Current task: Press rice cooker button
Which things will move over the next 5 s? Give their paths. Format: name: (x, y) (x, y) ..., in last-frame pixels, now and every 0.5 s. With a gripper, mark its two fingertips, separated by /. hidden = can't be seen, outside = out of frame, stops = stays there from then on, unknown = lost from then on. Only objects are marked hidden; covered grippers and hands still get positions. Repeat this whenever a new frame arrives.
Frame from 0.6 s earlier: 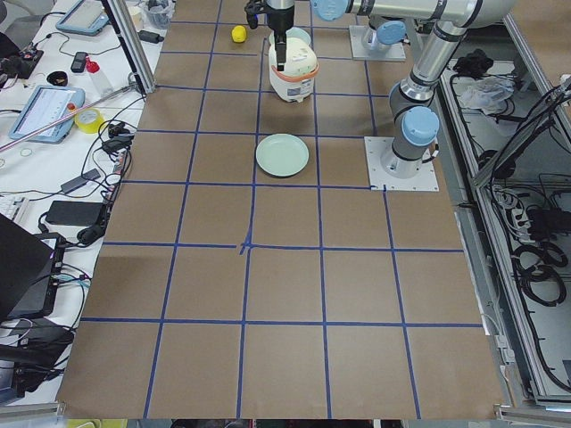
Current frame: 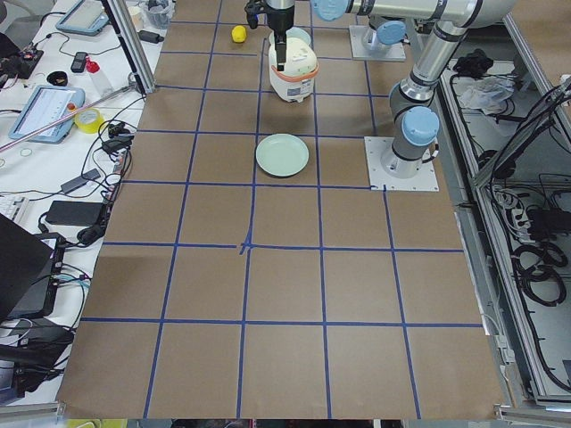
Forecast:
right gripper: (282, 19)/(282, 18) (282, 20)/(282, 19) (282, 21)/(282, 20) (282, 24)/(282, 23) (282, 29)/(282, 28) (283, 34)/(283, 34) (283, 40)/(283, 39) (284, 45)/(284, 44) (284, 49)/(284, 48) stops

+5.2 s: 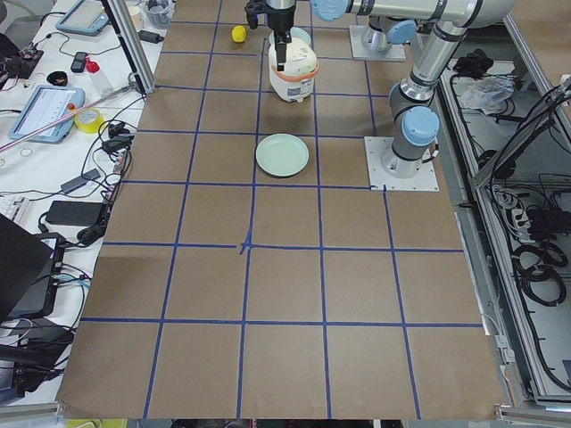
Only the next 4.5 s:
right gripper: (284, 53)/(284, 52) (284, 51)/(284, 50) (284, 49)/(284, 48) (284, 47)/(284, 47) (283, 41)/(283, 40) (283, 35)/(283, 34) (282, 31)/(282, 30) (282, 27)/(282, 26) (282, 23)/(282, 22) (282, 20)/(282, 19)

